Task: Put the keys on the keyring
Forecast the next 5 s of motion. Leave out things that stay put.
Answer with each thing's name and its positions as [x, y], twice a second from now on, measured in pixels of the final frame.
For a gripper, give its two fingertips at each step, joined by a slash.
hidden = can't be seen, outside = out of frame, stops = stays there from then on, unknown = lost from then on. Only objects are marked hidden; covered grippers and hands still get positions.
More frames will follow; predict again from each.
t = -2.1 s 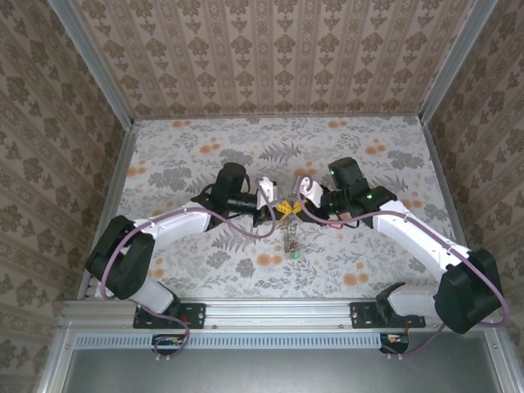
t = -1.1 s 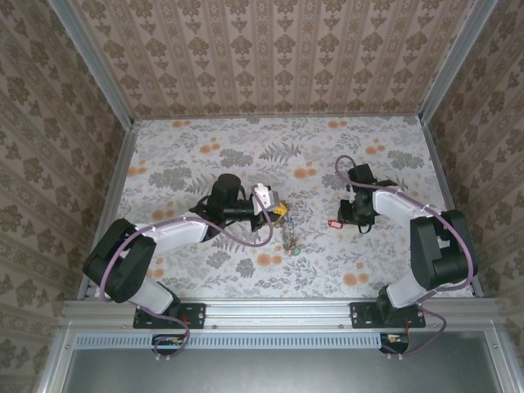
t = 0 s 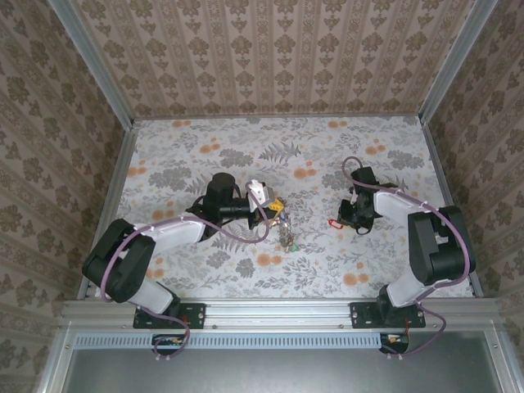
key with red tag: [337, 223] [337, 223] [335, 223] [334, 223] [334, 223] [334, 223] [318, 210] [296, 213] [291, 213] [290, 209] [291, 206]
robot's right gripper: [341, 222]/[344, 224] [343, 220]/[343, 221] [338, 218]/[339, 219] [336, 217]/[341, 218] [337, 218]/[341, 218] [338, 219]/[338, 219] [323, 203]/[323, 203] [297, 211]/[297, 210] [288, 204]/[289, 204] [292, 202]/[292, 202] [292, 200]/[292, 199]

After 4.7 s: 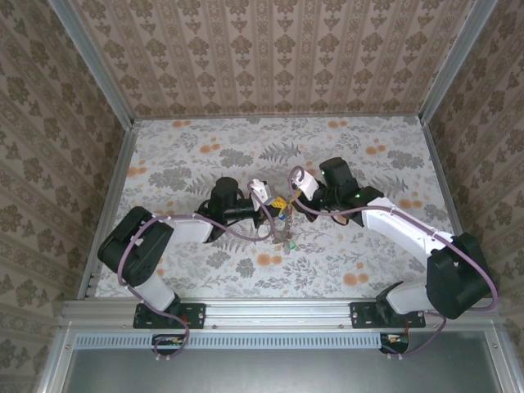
robot's right gripper: [292, 201]/[292, 200] [293, 199]/[293, 198] [296, 199]/[300, 195] [299, 196]/[305, 189] [298, 211]/[302, 200] [296, 214]/[299, 202] [291, 211]/[293, 203] [291, 208]/[291, 208] stops

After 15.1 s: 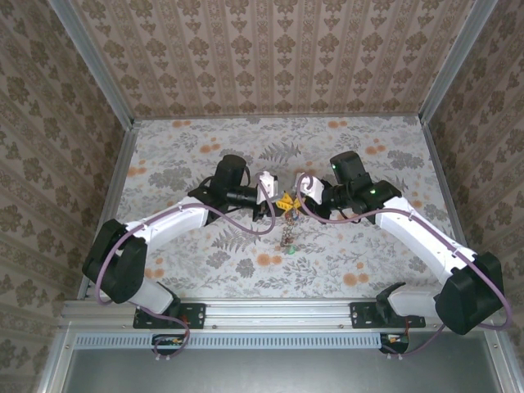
key with green tag: [291, 250] [295, 252] [297, 247] [298, 248] [296, 248] [294, 246] [296, 243] [298, 248] [300, 250] [303, 248] [302, 245]

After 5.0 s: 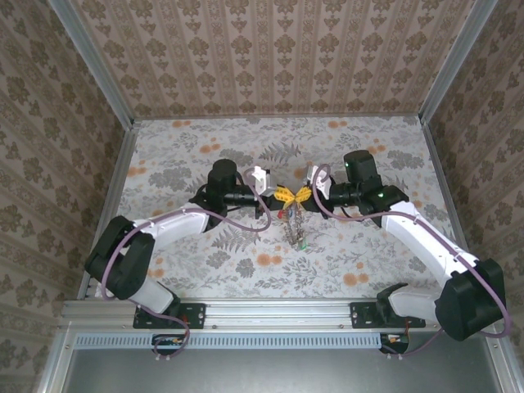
large metal keyring disc: [293, 222] [293, 222] [294, 225] [293, 226] [288, 221] [294, 223] [295, 225] [293, 224] [289, 222] [289, 230] [290, 233]
key with red tag: [282, 213] [288, 212] [287, 214] [285, 216] [298, 210] [287, 214] [290, 214] [287, 213] [279, 212] [287, 232] [291, 240]
key with green tag: [302, 245] [299, 247] [301, 250] [301, 251] [291, 244] [303, 246] [302, 248] [299, 247] [296, 246] [301, 254] [302, 258]
robot's left gripper: [294, 199]/[294, 199] [294, 200]/[294, 204] [294, 207]/[294, 207] [295, 207]/[295, 207] [294, 200]/[294, 200] [294, 200]/[294, 203] [294, 205]/[294, 205] [294, 202]/[294, 202] [292, 203]/[292, 203] [307, 215]/[307, 215] [311, 224]/[311, 224]
robot's right gripper: [295, 200]/[296, 198] [296, 202]/[296, 202] [297, 207]/[298, 206] [298, 207]/[299, 203] [296, 199]/[296, 199] [297, 202]/[297, 201] [297, 205]/[298, 203] [296, 204]/[298, 197] [314, 195]/[322, 184] [341, 186]/[355, 184] [357, 194]/[371, 197]

